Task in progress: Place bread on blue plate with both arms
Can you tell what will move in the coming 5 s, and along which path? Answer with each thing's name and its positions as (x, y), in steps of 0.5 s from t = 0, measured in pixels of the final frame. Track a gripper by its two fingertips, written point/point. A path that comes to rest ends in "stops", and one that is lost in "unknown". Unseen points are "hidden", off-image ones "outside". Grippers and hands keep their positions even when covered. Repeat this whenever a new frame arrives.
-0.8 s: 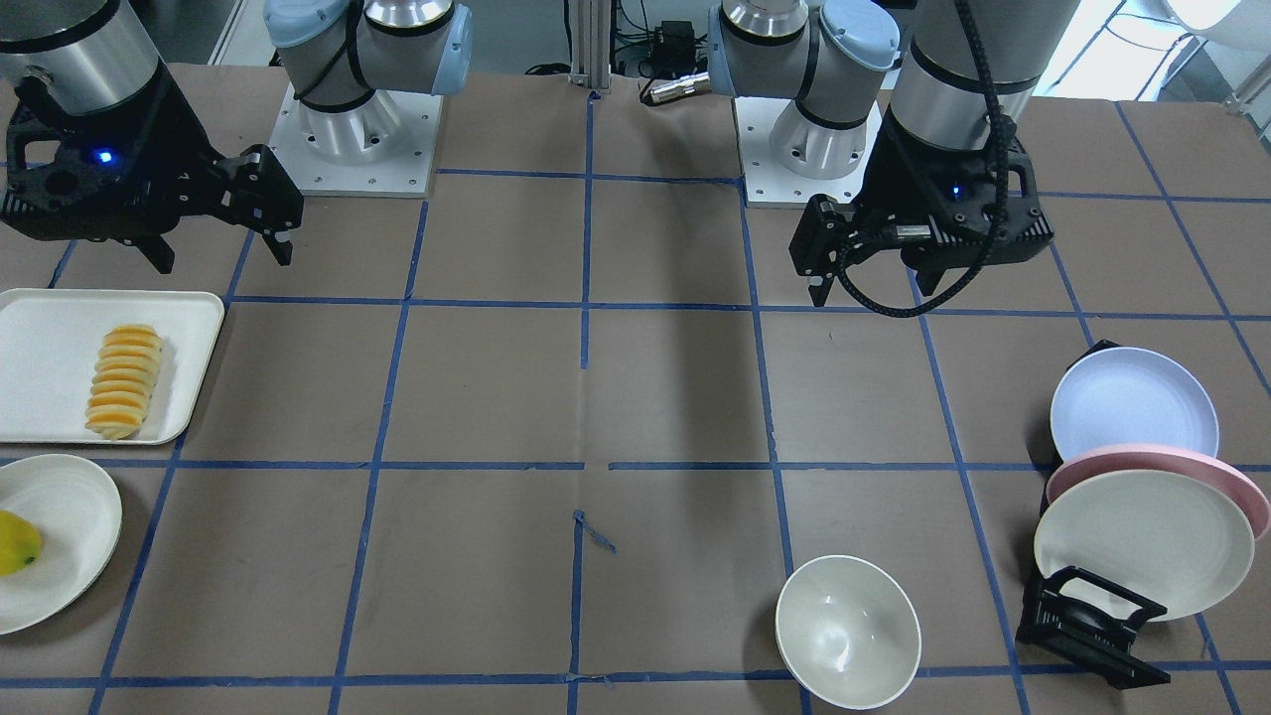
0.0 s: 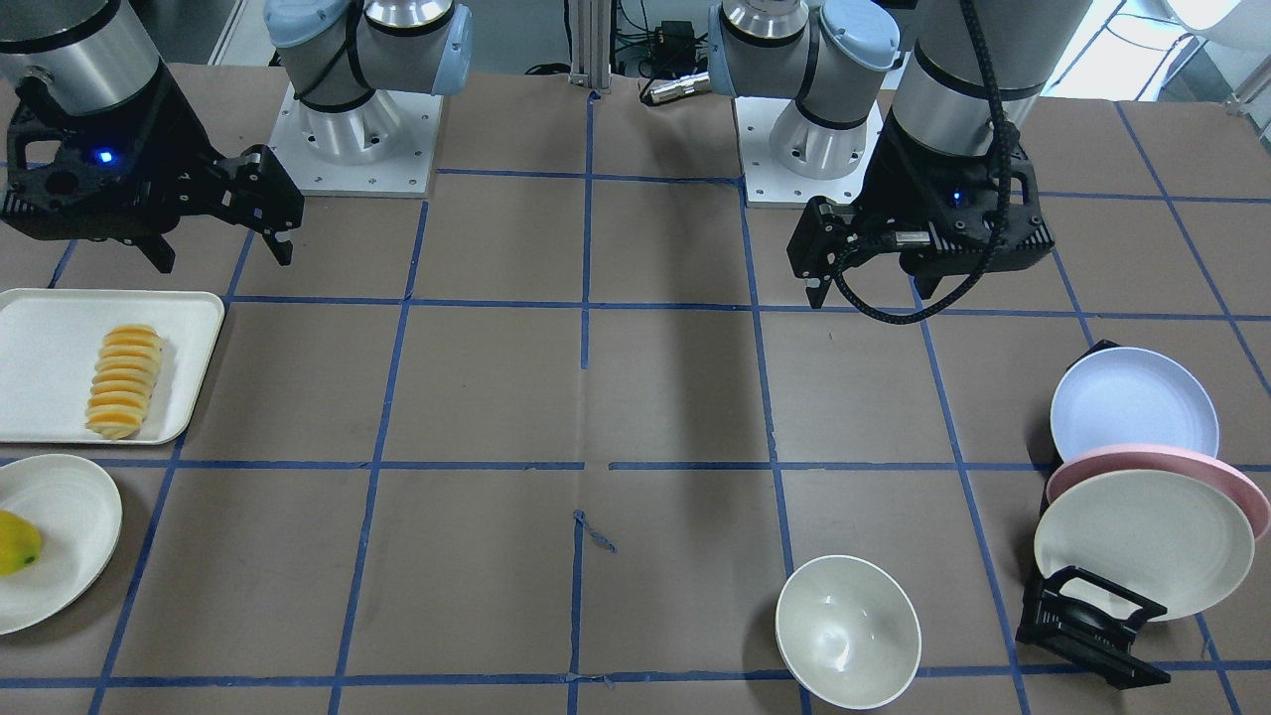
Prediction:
striped bread loaf: (123, 381) (123, 381) (123, 381) (123, 381) (123, 381) (123, 381) (123, 381) (120, 381) (111, 381) (96, 379) (71, 372)
blue plate: (1134, 415) (1134, 415) (1134, 415) (1134, 415) (1134, 415) (1134, 415) (1134, 415) (1137, 413) (1145, 408) (1135, 384) (1098, 330)
robot's left gripper: (915, 292)/(817, 300) (943, 290)/(843, 301) (1106, 289)/(1016, 316) (1269, 274)/(1214, 319) outside/(1242, 345) (1231, 326)/(1200, 376) (1210, 345)/(1183, 390) (1191, 356)/(1172, 387) (1181, 368)/(1181, 368) (1200, 343)/(1200, 343) (1230, 245)/(1230, 245)
robot's right gripper: (285, 257)/(177, 264) (284, 257)/(176, 265) (285, 257)/(177, 265) (287, 256)/(180, 263) (259, 271)/(158, 276) (173, 313)/(90, 309) (151, 360)/(78, 353) (158, 368)/(90, 363) (138, 374)/(118, 373) (104, 362)/(95, 362) (64, 348)/(56, 348)

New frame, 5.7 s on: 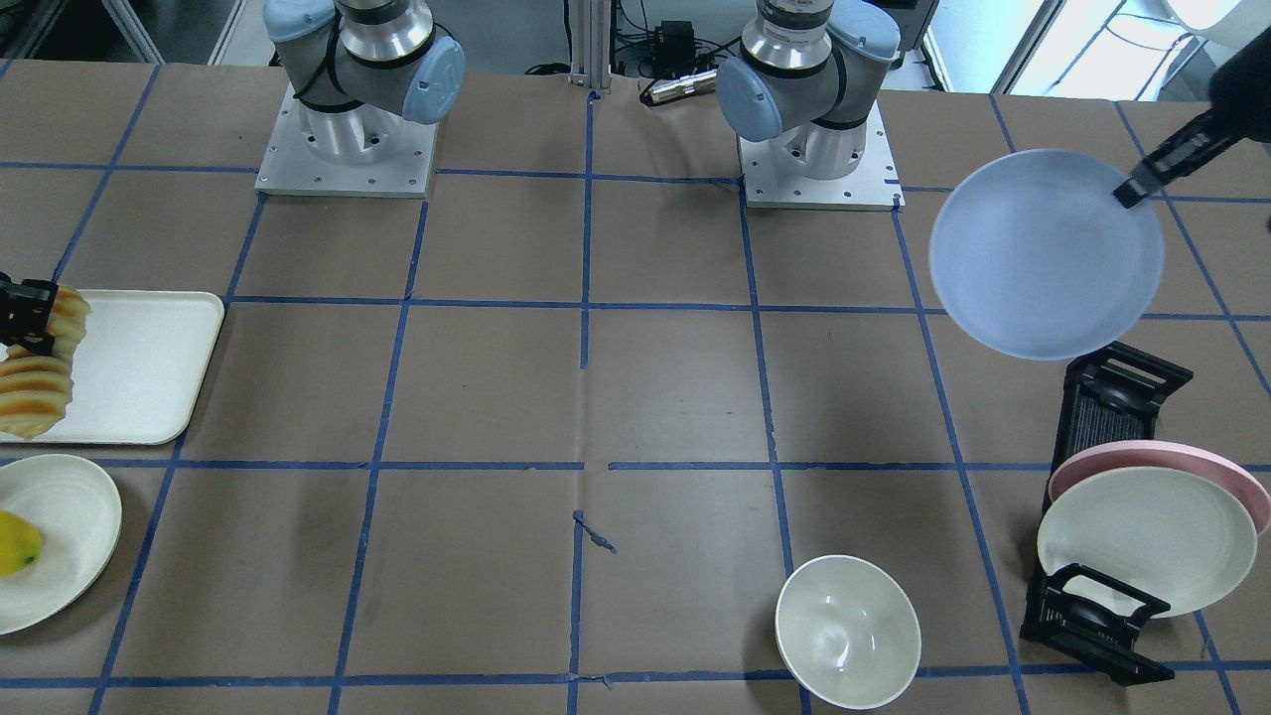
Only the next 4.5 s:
striped bread loaf: (36, 363) (103, 376) (204, 393) (327, 413) (450, 432) (547, 440) (590, 439) stops
blue plate: (1047, 254) (778, 349) (655, 399) (626, 421) (597, 443) (584, 453) stops
robot's left gripper: (1126, 197)/(1126, 197) (866, 303)/(866, 303) (686, 403)/(686, 403) (658, 432)/(656, 432) (713, 436)/(661, 433) (856, 318)/(764, 319) (889, 279)/(794, 279) stops
robot's right gripper: (48, 348)/(38, 349) (118, 363)/(108, 362) (183, 368)/(174, 368) (306, 375)/(298, 374) (443, 389)/(435, 389) (574, 427)/(567, 426) (606, 425)/(579, 420) (554, 419)/(475, 408) (400, 362)/(307, 355) (304, 255)/(199, 252)

